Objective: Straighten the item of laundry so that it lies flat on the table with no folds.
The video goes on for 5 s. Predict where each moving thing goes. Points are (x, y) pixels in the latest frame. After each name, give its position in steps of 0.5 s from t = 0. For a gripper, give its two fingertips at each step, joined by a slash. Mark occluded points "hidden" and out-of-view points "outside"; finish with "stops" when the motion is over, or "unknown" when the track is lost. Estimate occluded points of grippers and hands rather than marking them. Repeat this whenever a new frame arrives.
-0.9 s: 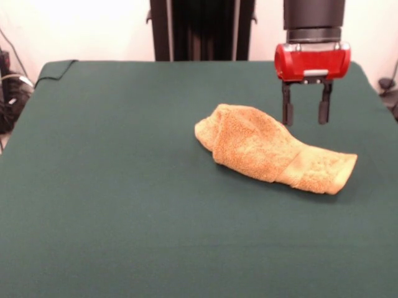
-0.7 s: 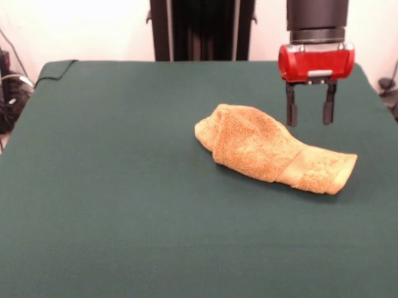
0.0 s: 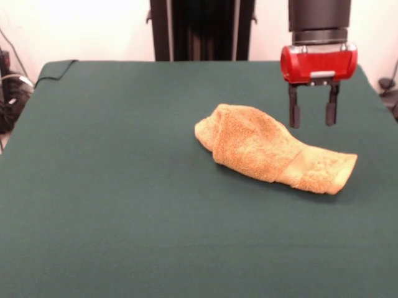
gripper: (329, 124)/(303, 126) (343, 127)/(316, 129) (351, 135)/(323, 137) (360, 136)/(332, 140) (361, 139)/(333, 143) (339, 142)/(312, 145) (311, 145)/(283, 149) (285, 145)/(258, 148) (279, 132)/(254, 135) (258, 122)/(234, 125) (237, 119)/(213, 122)

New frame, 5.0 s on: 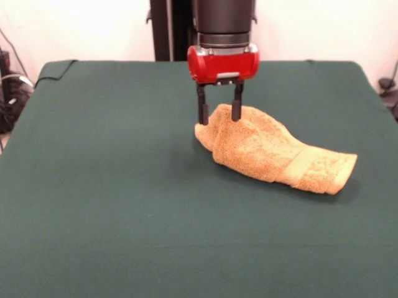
gripper: (233, 119)/(210, 122) (234, 119)/(210, 122) (238, 119)/(215, 122) (236, 119)/(214, 122) (236, 120)/(215, 124) (238, 116)/(217, 119) (244, 100)/(224, 103) (243, 96)/(223, 100) (245, 101)/(226, 105) (246, 100)/(227, 105) (251, 93)/(231, 96)

